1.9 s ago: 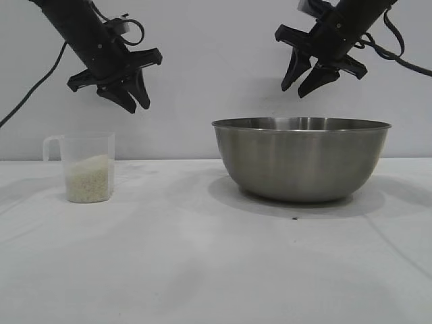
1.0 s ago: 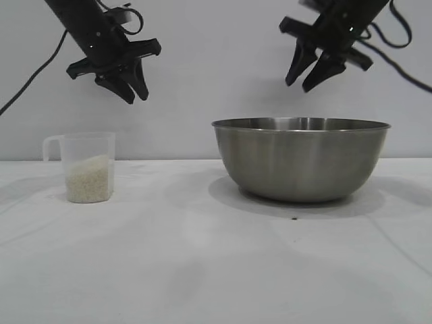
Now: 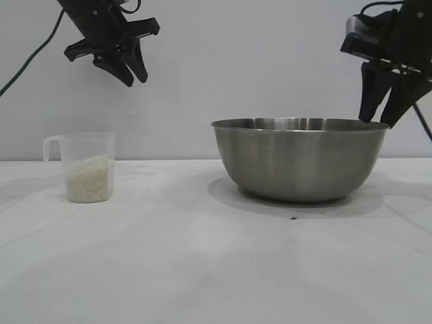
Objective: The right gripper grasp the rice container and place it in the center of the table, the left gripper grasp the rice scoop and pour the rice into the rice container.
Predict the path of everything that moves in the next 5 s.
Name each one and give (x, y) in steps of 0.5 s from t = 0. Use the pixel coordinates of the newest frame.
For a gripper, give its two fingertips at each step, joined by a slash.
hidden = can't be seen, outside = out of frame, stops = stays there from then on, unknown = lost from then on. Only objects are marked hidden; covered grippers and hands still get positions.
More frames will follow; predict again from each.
stainless steel bowl: (300, 157) (263, 170) (261, 174) stops
left gripper: (130, 86)/(144, 82) (130, 86)/(144, 82) (130, 87)/(144, 83) (130, 87)/(144, 83) (126, 80)/(140, 76) (96, 71)/(113, 68) (44, 80)/(63, 81) (37, 119)/(51, 119) (37, 148)/(50, 148) (50, 155)/(61, 155) (63, 143)/(70, 142)
right gripper: (363, 123)/(387, 128) (338, 144)/(348, 146) (311, 103)/(337, 108) outside outside outside outside outside outside outside outside

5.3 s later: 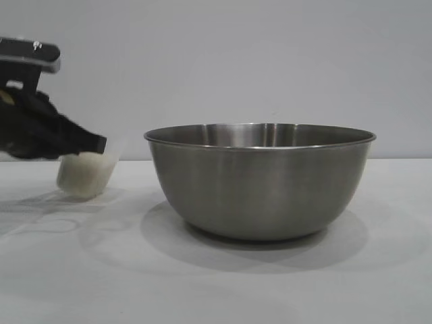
clear plastic measuring cup: (90, 161) (136, 108) (183, 72) (203, 80) (210, 75) (210, 74) (206, 55) (176, 53) (126, 111) (76, 170) (70, 177)
left gripper: (70, 134)/(76, 132) (138, 76)/(142, 71) (212, 35)/(212, 26) (241, 48)/(245, 38) (252, 46)/(256, 37) (252, 47)/(257, 37) (224, 27)/(229, 21) (157, 27)/(164, 27) (97, 88)/(105, 88) (38, 149)/(46, 149) outside

